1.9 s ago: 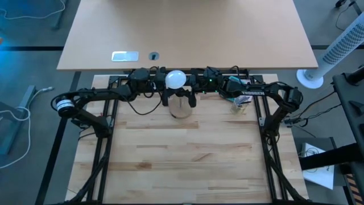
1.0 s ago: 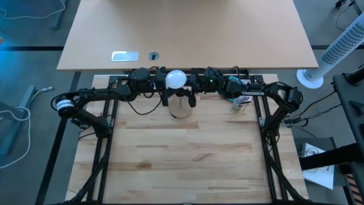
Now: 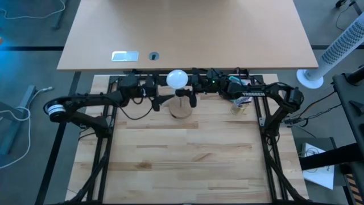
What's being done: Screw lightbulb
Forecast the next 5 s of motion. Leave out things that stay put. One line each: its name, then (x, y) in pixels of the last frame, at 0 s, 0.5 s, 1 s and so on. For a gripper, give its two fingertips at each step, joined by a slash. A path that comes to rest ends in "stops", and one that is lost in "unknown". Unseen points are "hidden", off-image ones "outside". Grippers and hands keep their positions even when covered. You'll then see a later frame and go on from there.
white lightbulb: (177, 80) (179, 79) (180, 79) (179, 79) (178, 79) (180, 77) (180, 74) stops
lamp with round wooden base: (180, 104) (180, 104) (180, 104) (180, 104) (180, 103) (180, 102) (181, 99) (181, 95) stops
robot's left gripper: (175, 84)/(175, 95) (172, 86)/(174, 95) (179, 91)/(181, 100) (181, 90)/(182, 99) (182, 91)/(183, 96) (181, 89)/(182, 93) (180, 84)/(183, 89) (182, 81)/(185, 85) (181, 83)/(184, 88) (181, 83)/(183, 92) (184, 85)/(182, 94)
robot's right gripper: (176, 90)/(176, 84) (176, 87)/(177, 82) (177, 89)/(178, 83) (176, 89)/(177, 84) (176, 89)/(177, 83) (176, 87)/(177, 82) (177, 84)/(178, 79) stops

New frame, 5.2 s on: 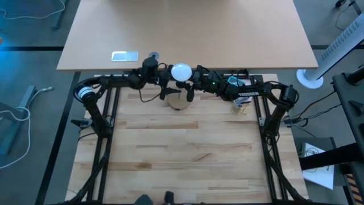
white lightbulb: (181, 72) (181, 72) (182, 72) (182, 71) (183, 70) (184, 68) (185, 69) (185, 70) (183, 67) (186, 67) (185, 65)
lamp with round wooden base: (179, 96) (179, 96) (179, 95) (180, 95) (182, 93) (183, 91) (183, 90) (183, 90) (181, 90) (175, 89) (176, 88)
robot's left gripper: (184, 82)/(181, 91) (185, 84)/(183, 92) (185, 85)/(184, 89) (187, 83)/(186, 87) (187, 80)/(188, 85) (186, 76)/(188, 80) (185, 76)/(188, 81) (181, 80)/(184, 88) (179, 81)/(181, 89) (177, 78)/(179, 86) (178, 78)/(180, 86)

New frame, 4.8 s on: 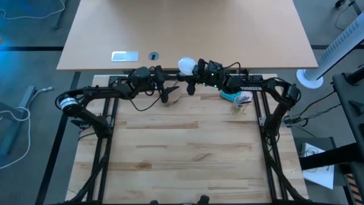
white lightbulb: (187, 67) (183, 62) (182, 64) (180, 67) (180, 69) (179, 70) (179, 71) (178, 72) (176, 72) (176, 71) (174, 68)
robot's left gripper: (177, 79)/(179, 87) (179, 76)/(181, 85) (176, 79)/(179, 87) (172, 82)/(174, 90) (169, 75)/(172, 83) (170, 74)/(173, 82) (169, 75)/(172, 83) (168, 69)/(171, 78) (171, 70)/(174, 79) stops
robot's right gripper: (178, 79)/(180, 74) (177, 76)/(179, 71) (177, 77)/(179, 73) (175, 78)/(176, 74) (175, 79)/(177, 74) (174, 81)/(177, 73) (173, 82)/(177, 72) (172, 80)/(176, 70) (171, 79)/(175, 69) (172, 79)/(176, 69) (171, 76)/(174, 65)

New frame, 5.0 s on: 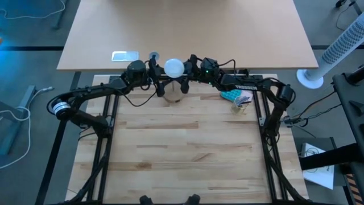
white lightbulb: (174, 68) (173, 68) (172, 67) (172, 64) (173, 60) (172, 58) (171, 58) (173, 60) (175, 66) (178, 71) (178, 73)
lamp with round wooden base: (173, 88) (174, 88) (174, 88) (174, 88) (174, 87) (174, 87) (174, 87) (176, 89) (180, 95) (184, 101) (183, 102)
robot's left gripper: (171, 72)/(174, 80) (171, 71)/(174, 80) (171, 71)/(174, 80) (168, 68)/(171, 76) (164, 70)/(167, 79) (167, 74)/(169, 82) (173, 74)/(175, 81) (175, 76)/(177, 81) (180, 83)/(181, 87) (186, 90)/(186, 94) (184, 89)/(184, 94)
robot's right gripper: (171, 76)/(174, 65) (167, 74)/(171, 64) (168, 72)/(170, 64) (168, 71)/(171, 64) (170, 66)/(172, 59) (168, 65)/(167, 59) (169, 66)/(166, 61) (171, 68)/(168, 63) (175, 72)/(169, 67) (180, 83)/(173, 79) (181, 83)/(173, 79)

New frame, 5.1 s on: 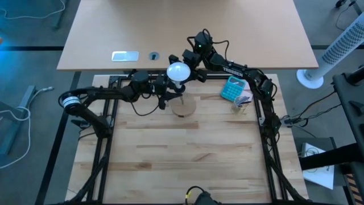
white lightbulb: (179, 73) (178, 73) (177, 71) (175, 65) (173, 62) (170, 57) (168, 51) (166, 49) (164, 47) stops
lamp with round wooden base: (183, 101) (180, 100) (179, 96) (179, 91) (177, 86) (173, 80) (168, 74) (166, 70) (167, 69) stops
robot's left gripper: (183, 89)/(183, 95) (182, 86)/(182, 91) (181, 83)/(181, 88) (179, 78)/(181, 83) (177, 73)/(179, 78) (173, 68)/(176, 72) (167, 61)/(171, 65) (167, 58)/(171, 62) stops
robot's right gripper: (181, 83)/(173, 79) (180, 83)/(173, 79) (180, 81)/(173, 77) (176, 75)/(171, 71) (174, 73)/(169, 68) (169, 69)/(166, 63) (164, 61)/(163, 55) (161, 59)/(161, 53) (162, 55)/(162, 49) (162, 53)/(164, 48) (162, 58)/(164, 50)

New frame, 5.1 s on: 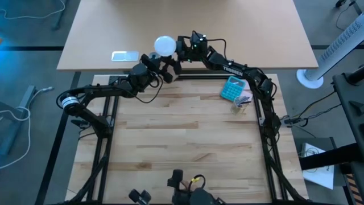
white lightbulb: (165, 46) (166, 59) (167, 70) (165, 78) (163, 85) (162, 91) (163, 96) (164, 98) (164, 100) (164, 101) (164, 104)
lamp with round wooden base: (169, 69) (172, 73) (175, 78) (178, 87) (181, 97) (184, 105) (184, 108) (185, 109) (185, 110) (185, 116) (184, 122)
robot's left gripper: (166, 56)/(170, 60) (168, 59)/(172, 62) (173, 63)/(176, 67) (178, 76)/(180, 79) (181, 85)/(183, 88) (182, 88)/(184, 91) (183, 92)/(185, 95) (184, 94)/(186, 97) (184, 96)/(186, 99) (185, 101)/(187, 105) (186, 106)/(187, 110)
robot's right gripper: (162, 60)/(164, 50) (166, 64)/(165, 52) (168, 67)/(165, 55) (170, 67)/(168, 57) (178, 76)/(174, 64) (181, 88)/(175, 74) (184, 100)/(179, 84) (186, 86)/(181, 72) (179, 93)/(171, 82) (179, 98)/(170, 87) (176, 104)/(167, 92)

